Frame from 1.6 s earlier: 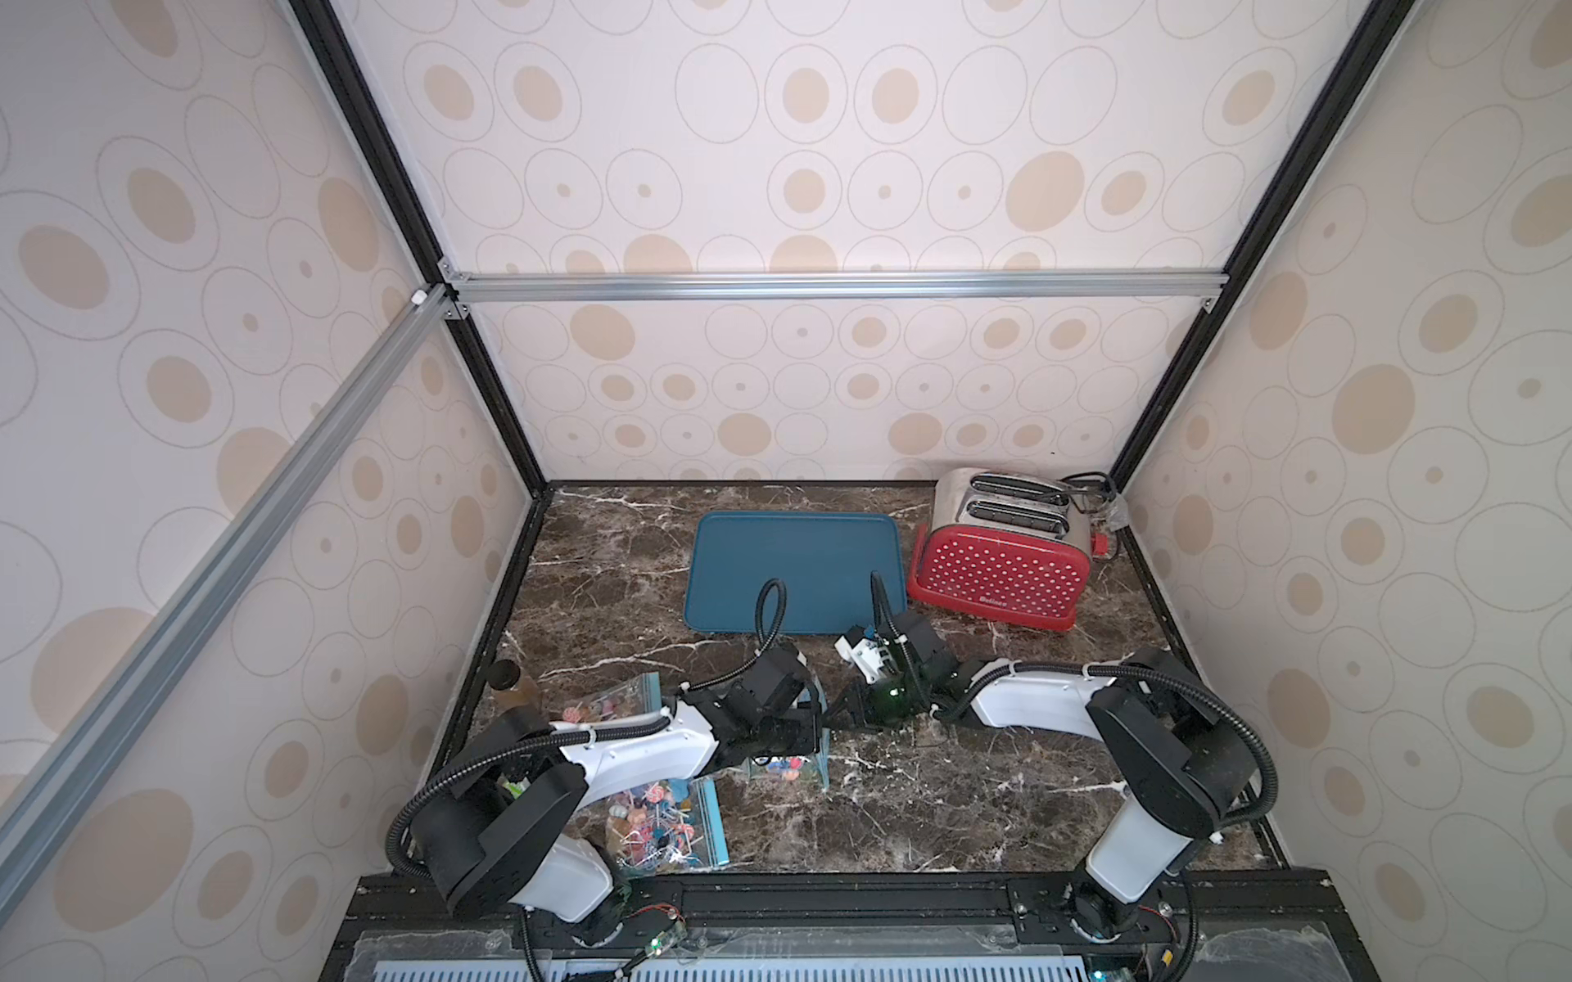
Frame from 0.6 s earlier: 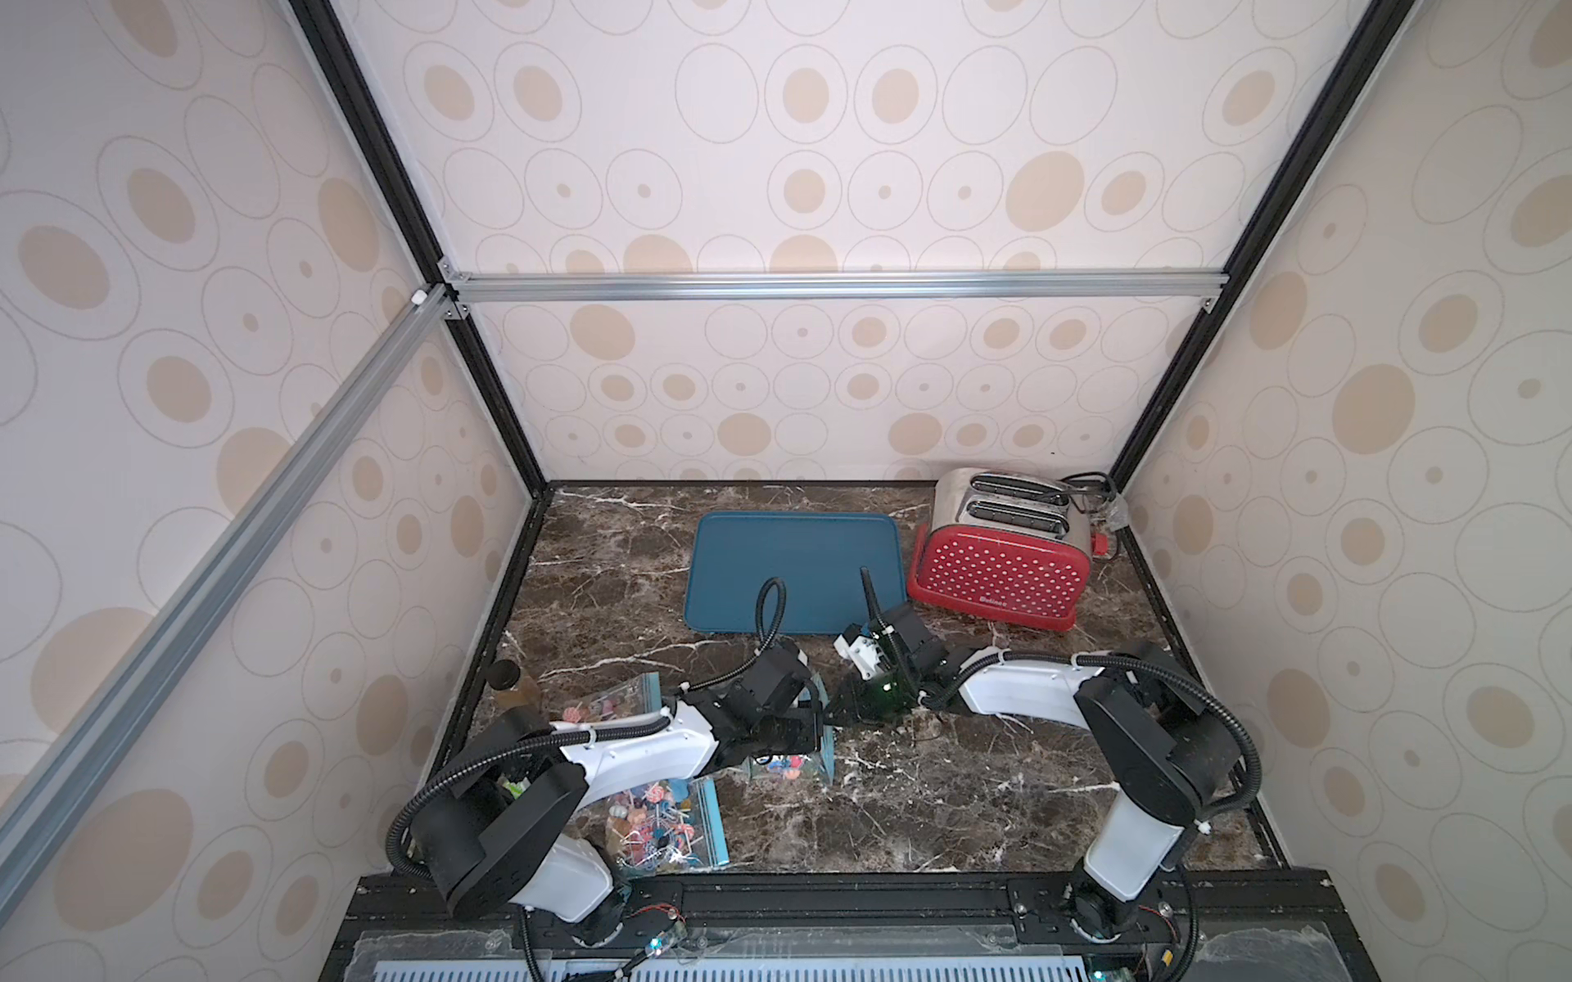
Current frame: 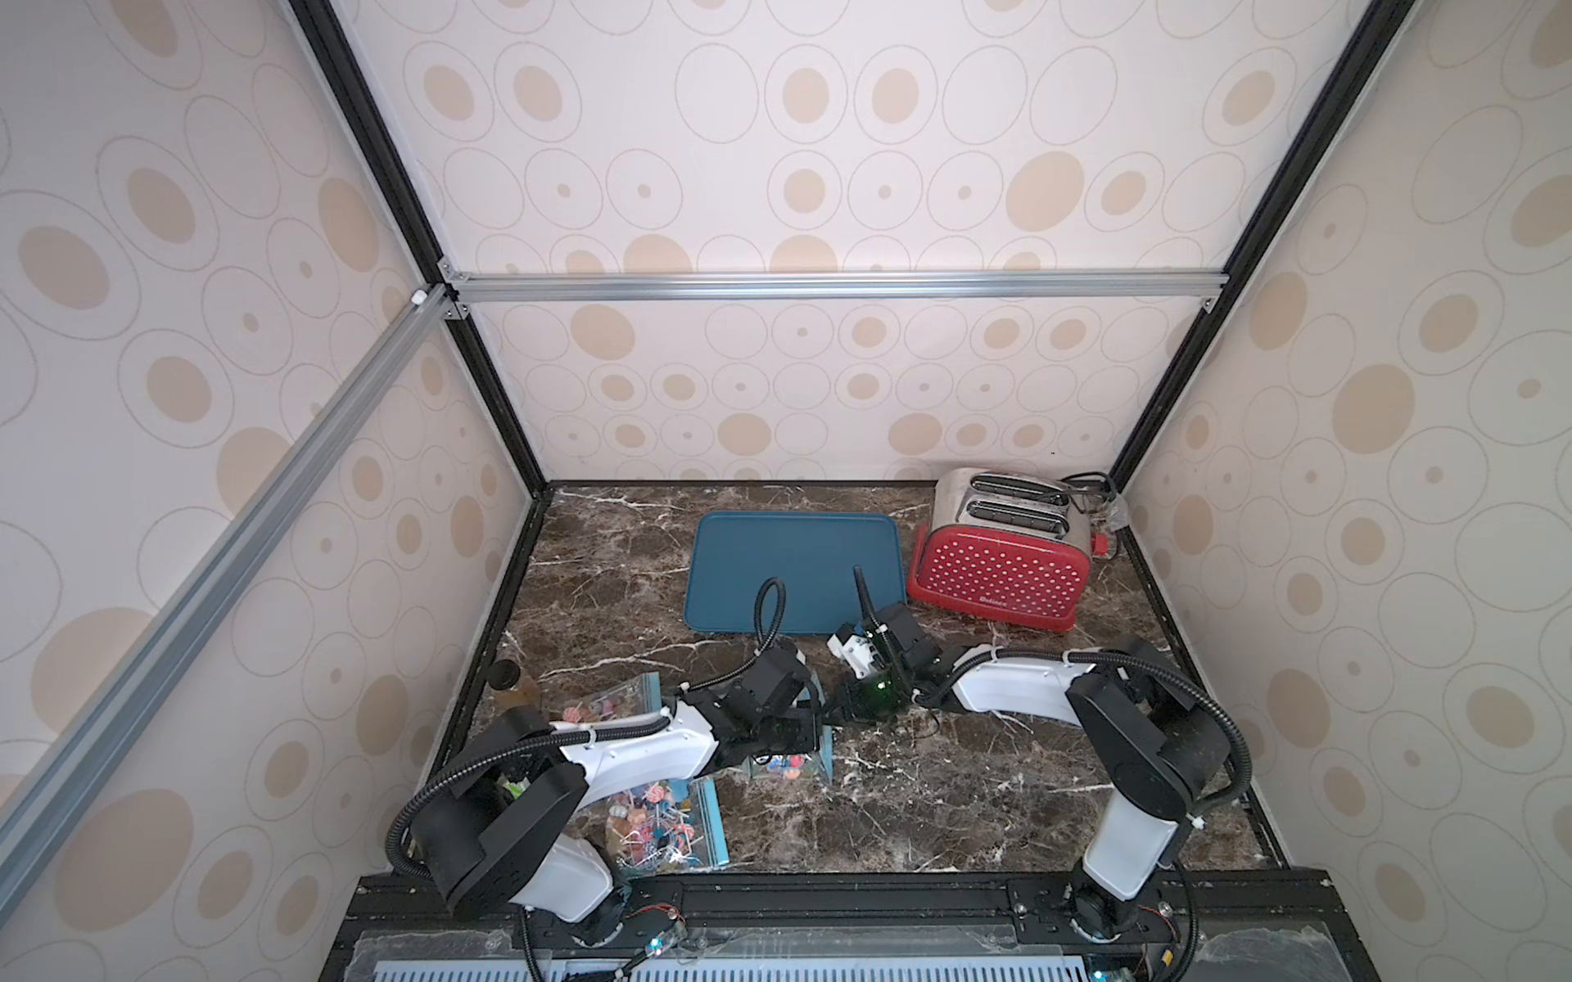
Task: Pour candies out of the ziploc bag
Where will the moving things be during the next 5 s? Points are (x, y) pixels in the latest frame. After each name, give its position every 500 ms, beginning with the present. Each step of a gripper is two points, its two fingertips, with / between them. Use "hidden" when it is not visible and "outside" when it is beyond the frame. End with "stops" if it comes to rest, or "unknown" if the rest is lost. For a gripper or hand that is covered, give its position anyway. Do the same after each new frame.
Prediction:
clear ziploc bag with blue zip: (789, 741) (790, 740) (793, 739) (803, 737) (813, 735) (822, 735) (832, 738) (836, 738) (835, 736) (845, 727) (845, 727)
colourful candies: (783, 749) (785, 747) (788, 746) (797, 744) (806, 743) (815, 742) (823, 743) (827, 744) (825, 744) (835, 734) (838, 734)
robot's left gripper: (818, 729)/(818, 729) (812, 729)/(812, 729) (808, 726)/(809, 726) (817, 708)/(818, 708) (813, 708)/(814, 708) (846, 703)/(847, 703) (832, 692)/(853, 692) (800, 693)/(821, 692) (781, 705)/(809, 701) (788, 714)/(818, 708) (785, 738)/(818, 728)
robot's right gripper: (817, 718)/(817, 718) (818, 718)/(818, 718) (833, 721)/(833, 721) (841, 723)/(841, 723) (866, 721)/(866, 721) (872, 707)/(894, 703) (869, 725)/(902, 724) (850, 734)/(872, 735) (850, 725)/(850, 725) (846, 702)/(846, 702) (846, 703)/(846, 703)

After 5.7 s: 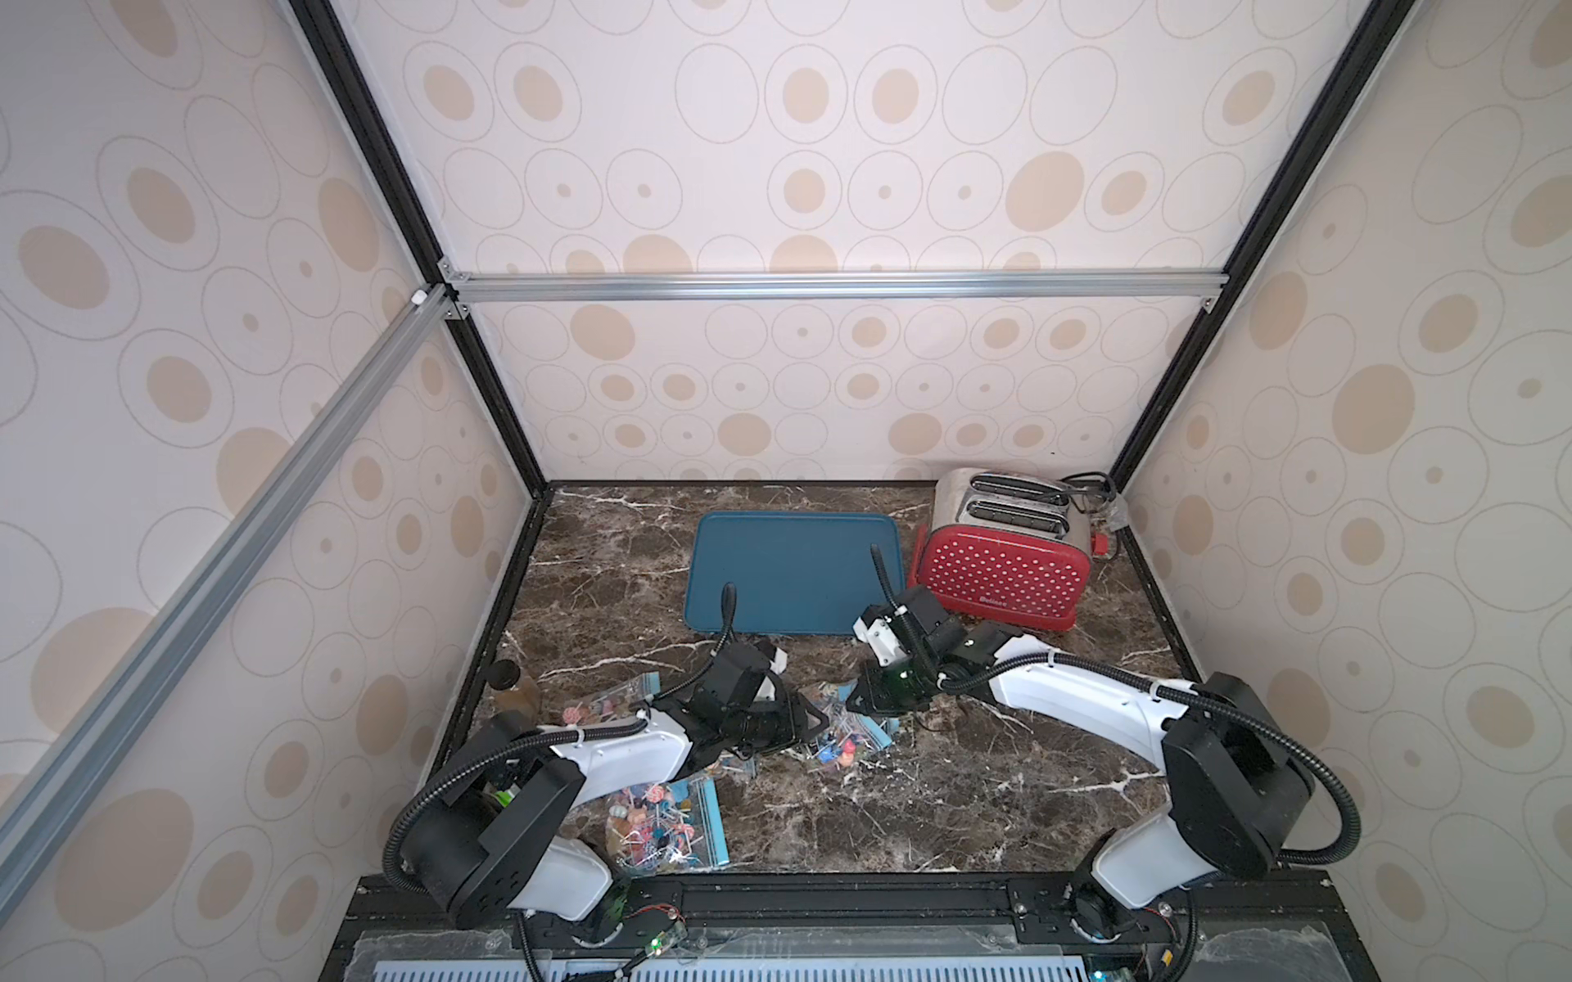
clear ziploc bag with blue zip: (847, 727) (847, 726) (848, 719) (829, 656) (818, 602) (820, 569) (816, 567) (798, 553) (786, 539) (789, 544) (846, 590)
colourful candies: (840, 736) (840, 734) (841, 727) (822, 665) (811, 609) (815, 576) stops
robot's left gripper: (808, 732)/(827, 725) (813, 731)/(816, 730) (809, 731)/(809, 731) (799, 656)/(799, 656) (792, 569)/(792, 569) (803, 548)/(803, 547) (806, 537)/(806, 537) (808, 513)/(808, 513) (802, 504)/(802, 504) (785, 488)/(785, 488) (834, 545)/(834, 545)
robot's right gripper: (845, 704)/(845, 704) (843, 708)/(843, 708) (835, 694)/(835, 694) (817, 638)/(817, 638) (816, 556)/(816, 556) (831, 550)/(831, 550) (824, 553)/(838, 556) (828, 555)/(855, 560) (841, 556)/(871, 561) (861, 574)/(891, 578) (944, 591)/(980, 595)

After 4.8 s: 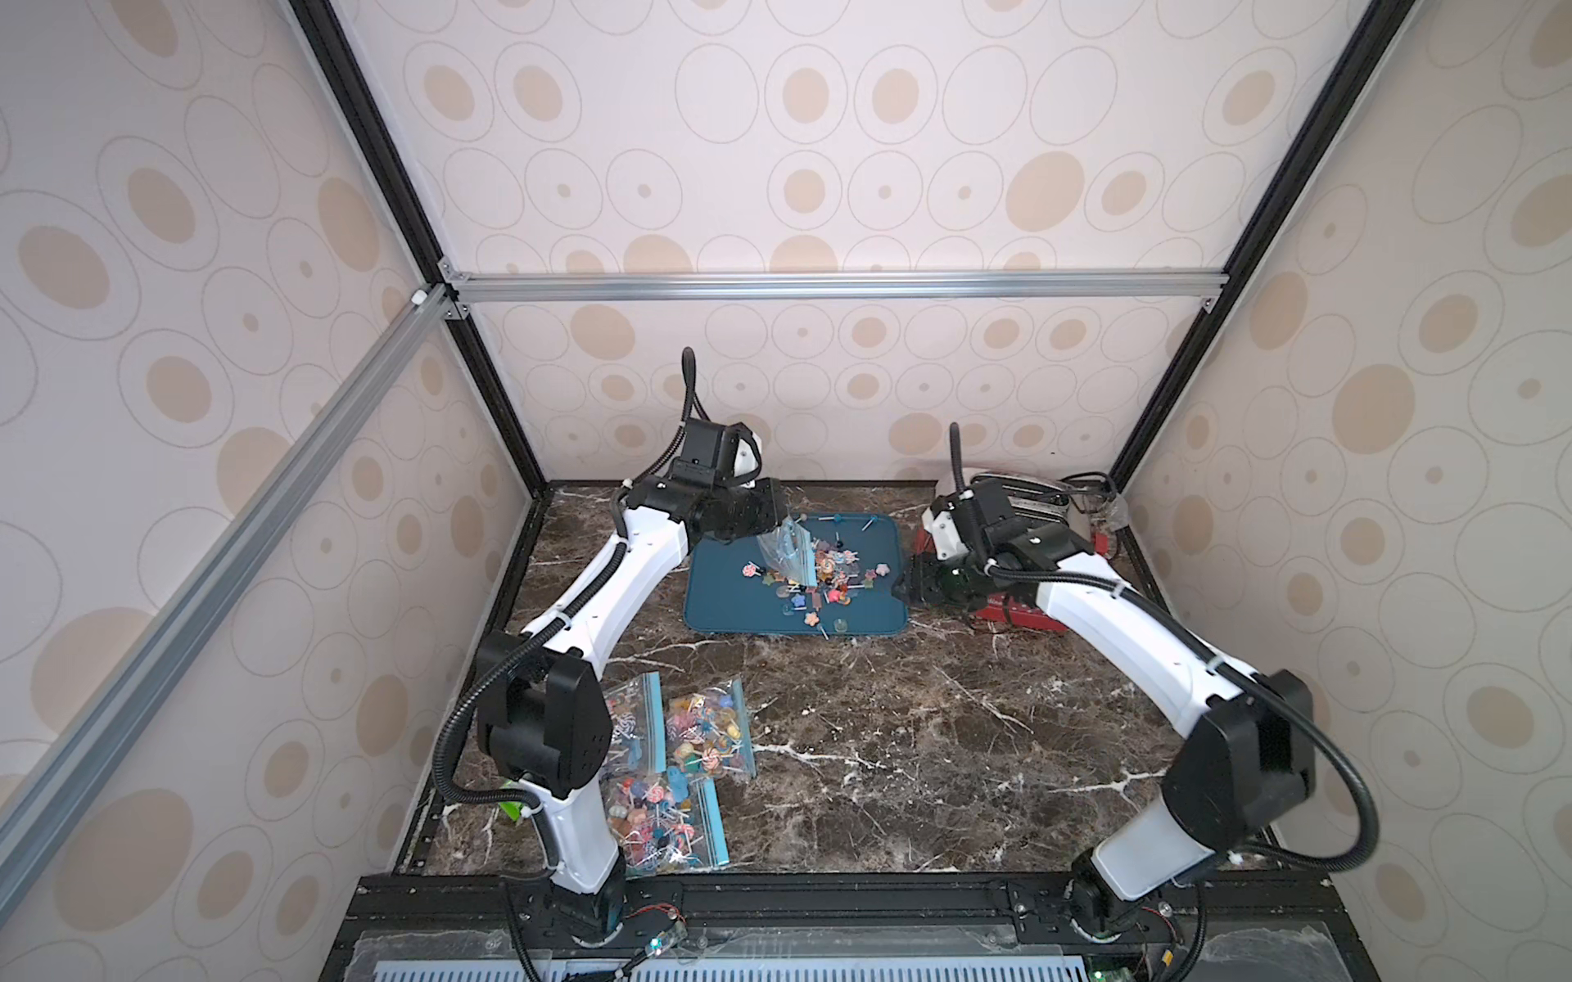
clear ziploc bag with blue zip: (789, 552) (931, 646) (1002, 712) (995, 707) (992, 705) (992, 705) (992, 705) (992, 705) hidden (992, 705) (992, 705)
ziploc bag of colourful candies: (707, 732) (707, 732) hidden hidden (707, 732) (707, 732) (707, 732) (707, 732) (715, 731) (729, 729) (756, 733)
robot's left gripper: (789, 514)/(789, 514) (943, 607)/(943, 607) (1043, 691)/(1043, 691) (998, 670)/(1032, 678) (936, 640)/(991, 658) (791, 608)/(856, 619) (704, 682)/(751, 682) (648, 770)/(674, 767) (656, 759)/(665, 757) (683, 731)/(688, 729) (728, 713)/(733, 712)
robot's right gripper: (894, 586)/(926, 589) (1019, 613)/(1060, 623) (1044, 629)/(1089, 641) (1034, 631)/(1077, 643) (1013, 640)/(1053, 649) (918, 666)/(949, 665) (820, 696)/(843, 692) (746, 730)/(767, 725) (745, 730)/(761, 726) (766, 722)/(783, 719) (808, 705)/(825, 704)

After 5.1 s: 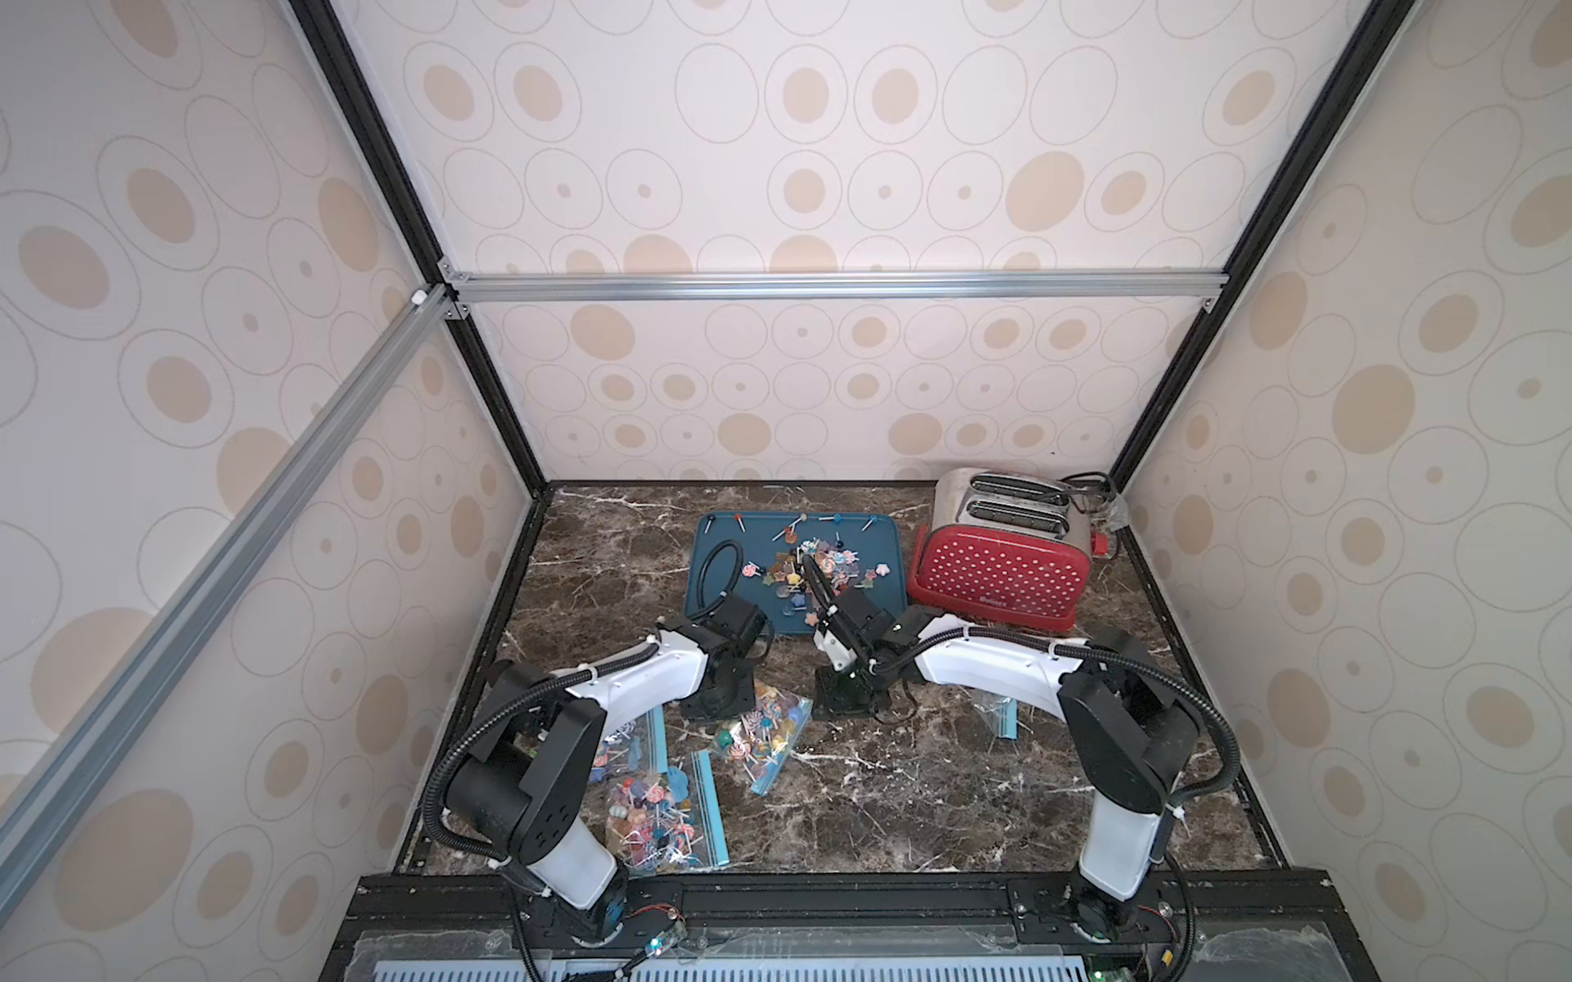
ziploc bag of colourful candies: (761, 734) (752, 736) (726, 735) (700, 734) (713, 737) (725, 731) (725, 730) (729, 735) stops
robot's left gripper: (723, 710)/(729, 709) (691, 693)/(701, 692) (675, 691)/(686, 690) (673, 693)/(684, 692) (673, 698)/(689, 696) (679, 705)/(697, 703) (696, 708)/(708, 707) (718, 717)/(734, 717) (753, 738)/(777, 744) stops
robot's right gripper: (809, 714)/(826, 713) (778, 752)/(793, 749) (746, 732)/(759, 730) (721, 709)/(721, 709) (708, 709)/(718, 709) (744, 694)/(754, 694) (747, 719)/(752, 719) (759, 729)/(764, 729) (838, 691)/(845, 691) (862, 697)/(869, 697) (860, 697)/(868, 697)

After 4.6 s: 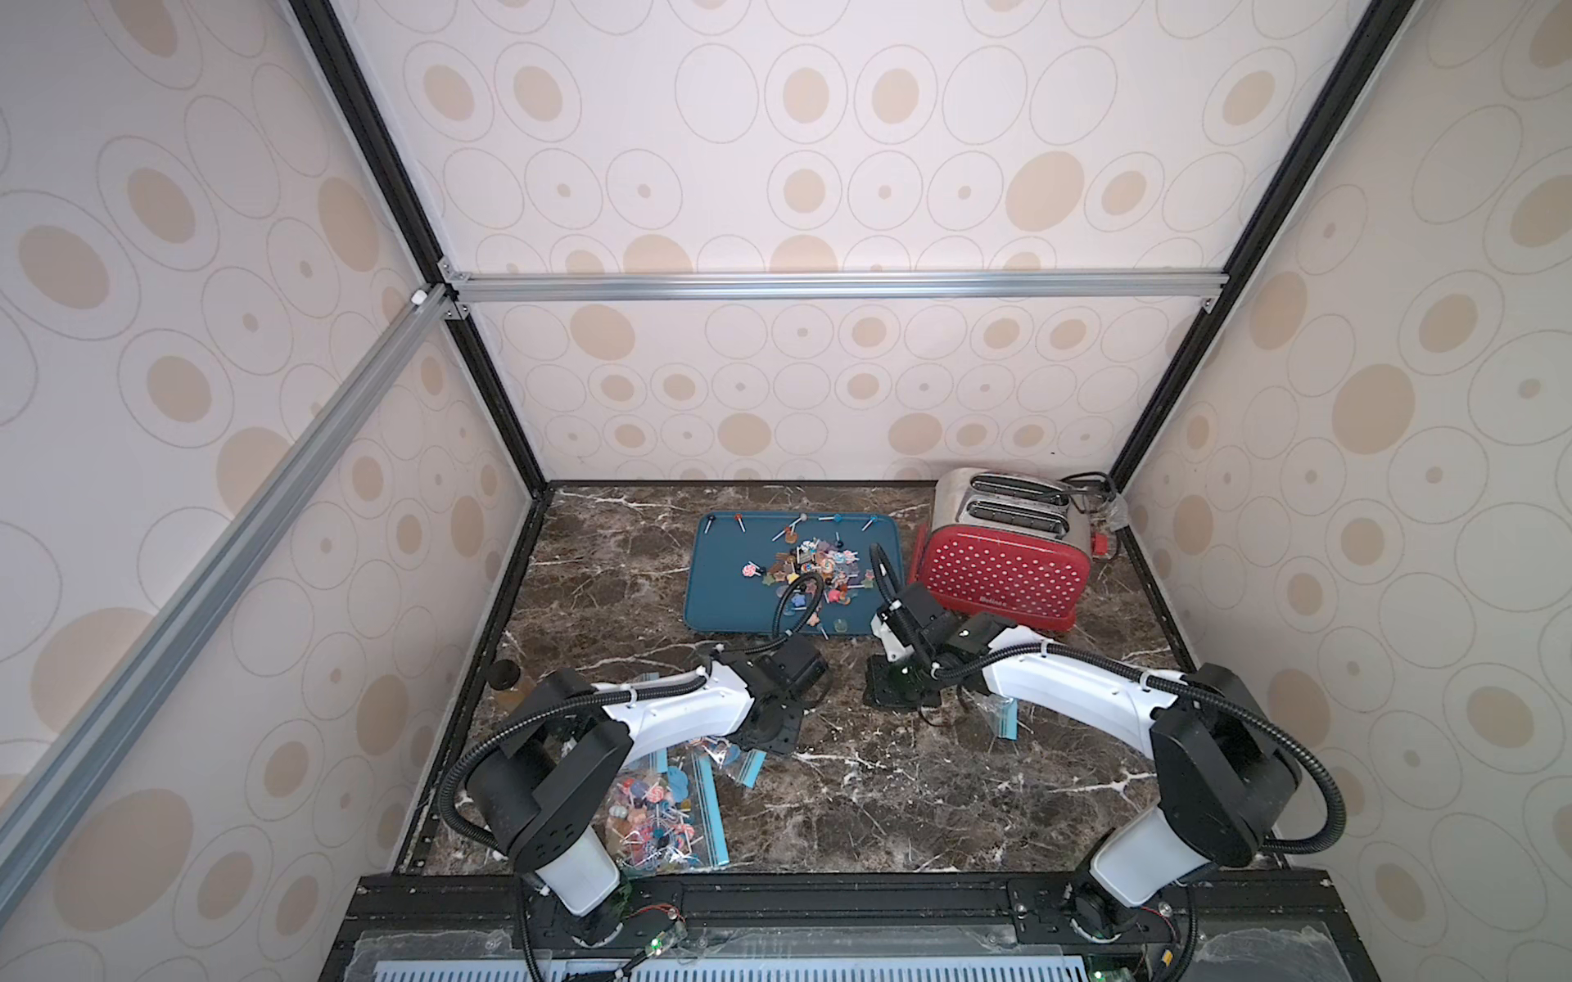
ziploc bag of colourful candies: (730, 744) (730, 744) (727, 744) (760, 750) (771, 756) stops
robot's left gripper: (757, 732)/(780, 738) (764, 730)/(772, 732) (767, 732)/(768, 732) (806, 733)/(806, 734) (804, 728)/(817, 732) (813, 752)/(819, 755) (808, 752)/(815, 755) stops

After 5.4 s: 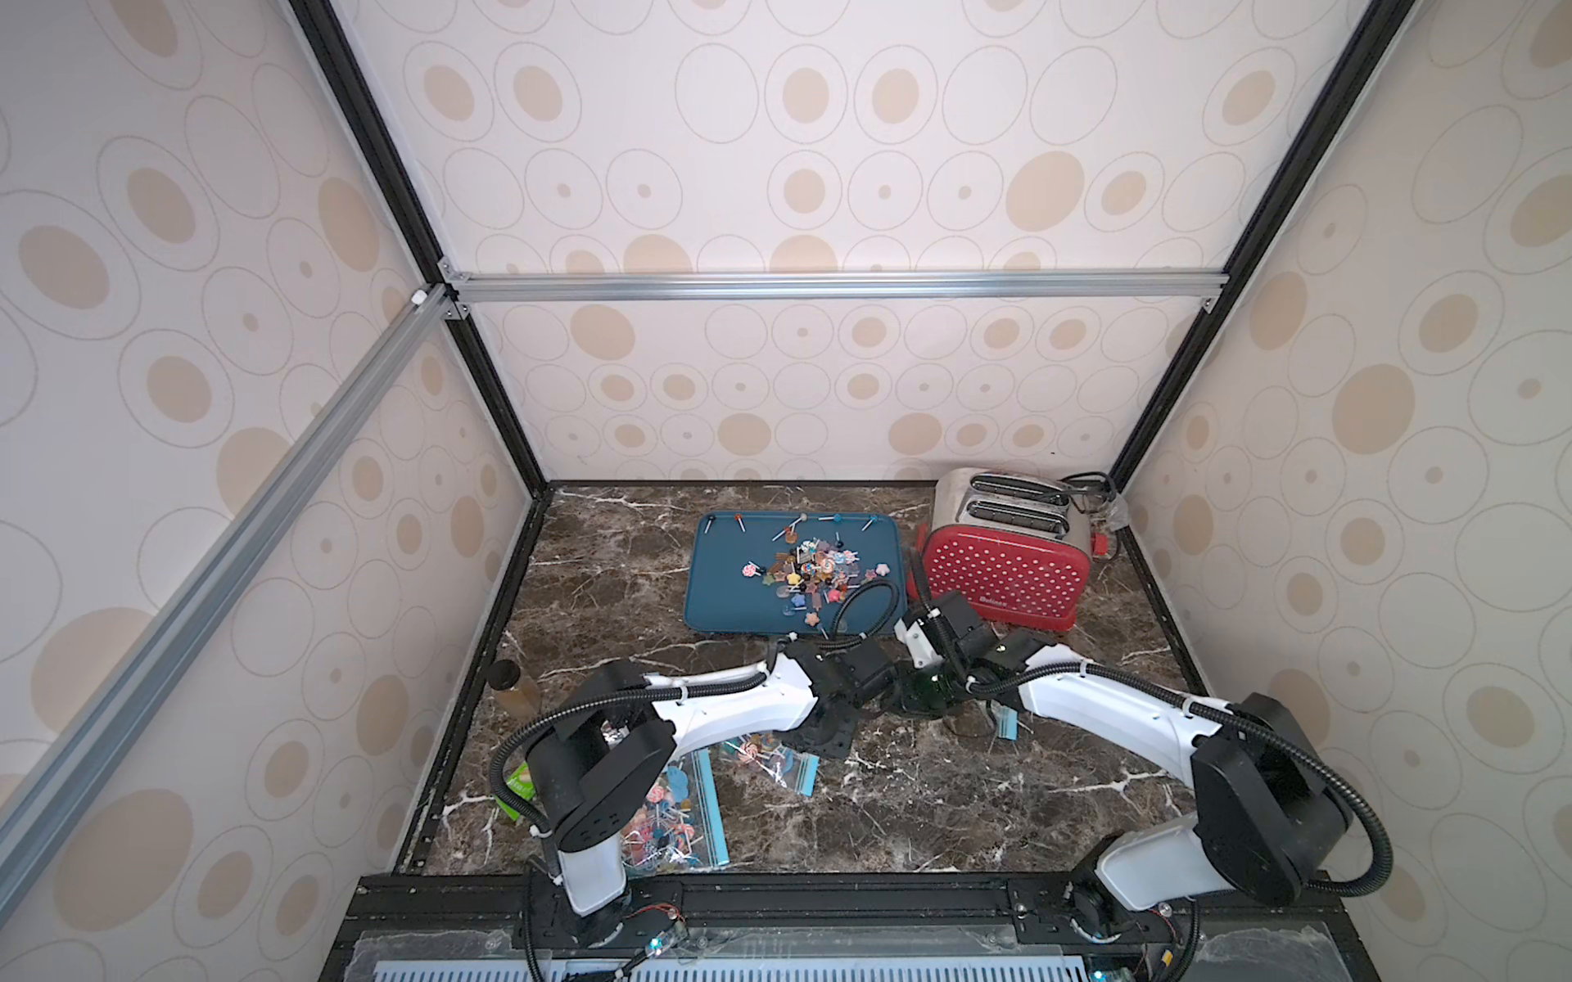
robot's left gripper: (806, 738)/(826, 744) (803, 751)/(820, 757) (809, 754)/(821, 758) (807, 752)/(817, 755) (810, 750)/(810, 750) (831, 742)/(831, 742) stops
robot's right gripper: (880, 701)/(887, 702) (886, 702)/(894, 703) (887, 702)/(894, 703) (891, 703)/(898, 705) (892, 703)/(900, 704) (874, 718)/(884, 719) (859, 720)/(868, 722) (854, 726)/(864, 728) (851, 723)/(860, 725) stops

